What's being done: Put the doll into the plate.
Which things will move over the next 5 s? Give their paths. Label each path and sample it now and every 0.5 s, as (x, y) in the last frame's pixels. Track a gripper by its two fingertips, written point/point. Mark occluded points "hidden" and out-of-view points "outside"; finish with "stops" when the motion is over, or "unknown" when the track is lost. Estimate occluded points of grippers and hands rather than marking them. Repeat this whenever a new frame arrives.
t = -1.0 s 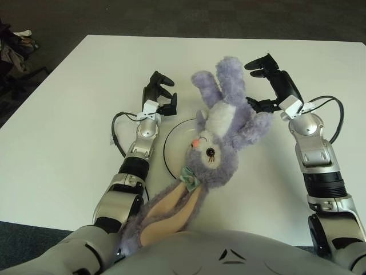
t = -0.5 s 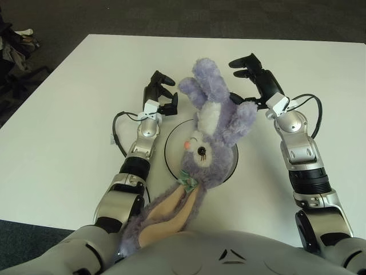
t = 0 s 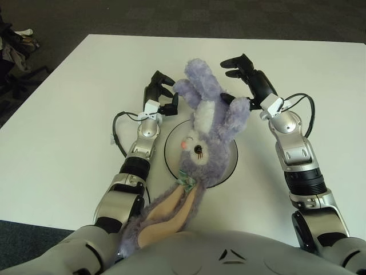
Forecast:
purple plush rabbit doll: (197, 146) (197, 145) (202, 147) stops
left gripper: (177, 93)/(174, 84) (177, 93)/(175, 84) (178, 94)/(176, 85) (180, 95)/(178, 85) (181, 95)/(178, 85) (180, 94)/(178, 85) (177, 94)/(175, 85) (172, 94)/(170, 86) (167, 94)/(165, 86) (165, 95)/(163, 87) (163, 96)/(162, 88)
right gripper: (221, 95)/(221, 65) (221, 93)/(223, 63) (234, 76)/(236, 49) (252, 60)/(252, 37) (265, 56)/(263, 34) (274, 57)/(272, 38) (274, 65)/(270, 53) (267, 79)/(262, 73) (260, 93)/(254, 92) (257, 99)/(250, 103) (257, 101)/(250, 107)

